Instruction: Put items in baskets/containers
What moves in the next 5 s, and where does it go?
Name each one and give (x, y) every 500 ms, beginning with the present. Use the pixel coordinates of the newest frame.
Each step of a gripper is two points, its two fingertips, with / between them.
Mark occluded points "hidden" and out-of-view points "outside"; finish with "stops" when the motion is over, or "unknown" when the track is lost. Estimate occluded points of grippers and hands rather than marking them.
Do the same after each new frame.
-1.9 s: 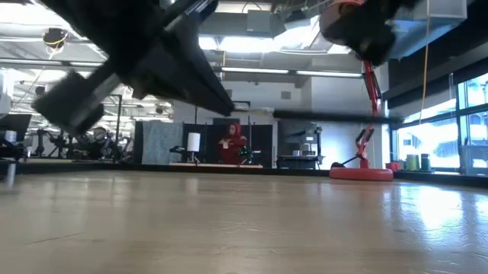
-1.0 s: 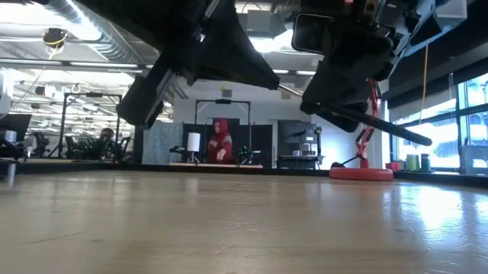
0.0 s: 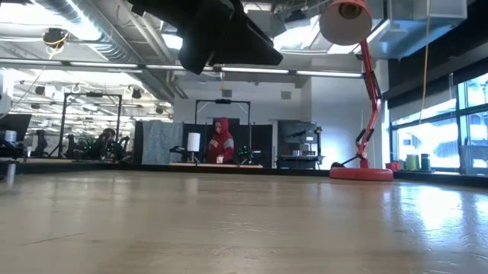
black brush with silver ferrule: hidden hidden hidden hidden hidden hidden hidden hidden (31, 173) (155, 130) (279, 88)
robot's left gripper: (273, 46)/(280, 60) (267, 61)/(273, 75) (261, 71)/(266, 86) (264, 73)/(268, 88) (178, 113)/(163, 118) (13, 107)/(7, 114) outside outside outside (121, 115)/(118, 117) (257, 87)/(255, 89)
robot's right gripper: outside outside outside outside outside outside outside outside outside (328, 34)/(327, 59) (291, 65)/(294, 86)

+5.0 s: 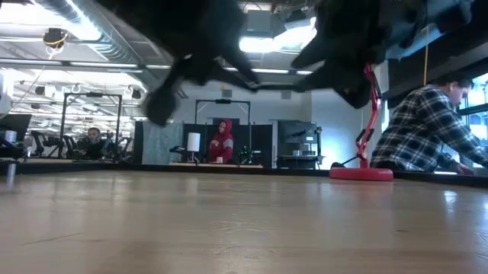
black brush with silver ferrule: (279, 88) (253, 128) (227, 169) (203, 185) (181, 184) (165, 183) (166, 182) (155, 182) (155, 183) (165, 184) (148, 181)
robot's left gripper: (257, 87)/(255, 89) (286, 72)/(284, 74) (272, 69)/(272, 70) (251, 113)/(251, 114) (197, 176)/(199, 179) (179, 169)/(187, 173) (178, 181)/(183, 182) (191, 181)/(191, 181) (214, 131)/(214, 131) (195, 188)/(201, 192) (196, 183)/(196, 184)
robot's right gripper: (291, 65)/(294, 86) (268, 64)/(270, 88) (276, 89)/(281, 108) (307, 134)/(314, 143) (311, 134)/(317, 144) (315, 134)/(321, 144) stops

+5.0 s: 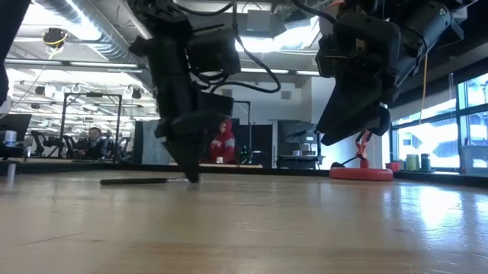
black brush with silver ferrule: (146, 181) (209, 109) (253, 56) (248, 55) (243, 54) (241, 57) hidden hidden hidden hidden hidden
robot's left gripper: (195, 182)/(196, 182) (262, 73)/(262, 73) (258, 23)/(258, 22) (252, 8)/(253, 7) (254, 14)/(254, 13) (253, 15)/(253, 14) (253, 46)/(257, 36) (252, 58)/(257, 48) (254, 56)/(259, 45) (252, 66)/(257, 55) (117, 127)/(110, 117)
robot's right gripper: (318, 131)/(323, 143) (280, 67)/(283, 85) (273, 49)/(279, 64) (244, 40)/(249, 58) (242, 30)/(247, 46) (240, 30)/(240, 34) (280, 35)/(280, 37) outside outside outside outside

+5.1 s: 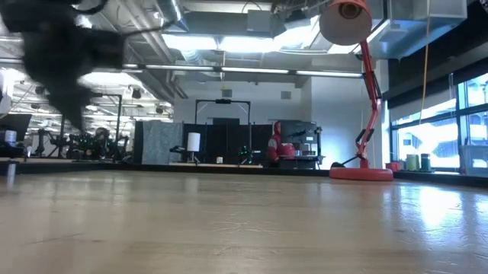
thick black-handled brush: hidden hidden hidden hidden hidden hidden (194, 14) hidden (245, 18) (261, 14) (326, 14)
robot's left gripper: (90, 136)/(85, 126) outside outside outside outside (151, 104)/(151, 102) outside outside outside outside outside
robot's right gripper: outside outside outside outside outside outside outside/(278, 28) outside/(252, 5) outside outside outside

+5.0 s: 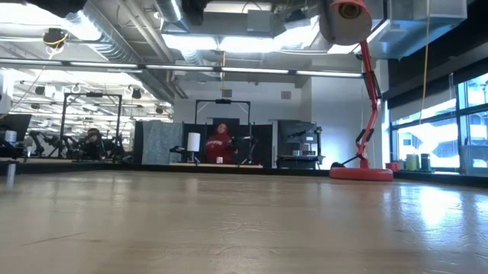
robot's left gripper: outside (261, 10)/outside (260, 17)/(264, 5) (259, 18)/(264, 6) outside (234, 37)/(235, 28) (180, 47)/(180, 40) (161, 56)/(162, 51) (157, 51)/(156, 45) (146, 55)/(144, 49) (138, 55)/(136, 50)
robot's right gripper: outside outside outside outside (360, 26)/(366, 28) (258, 45)/(258, 47) (333, 37)/(333, 38) (364, 62)/(364, 62) (379, 53)/(379, 53) (386, 68)/(385, 68) (382, 68)/(381, 69)

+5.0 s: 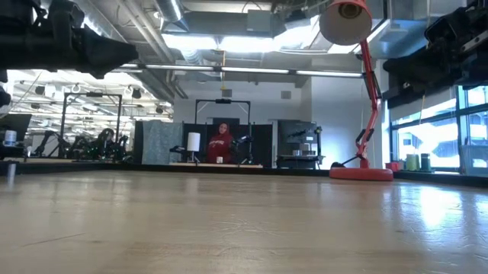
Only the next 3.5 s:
robot's left gripper: (138, 55)/(136, 50) (136, 77)/(133, 73) stops
robot's right gripper: (382, 68)/(381, 69) (382, 70)/(382, 70) (382, 73)/(380, 74) (384, 80)/(381, 81) stops

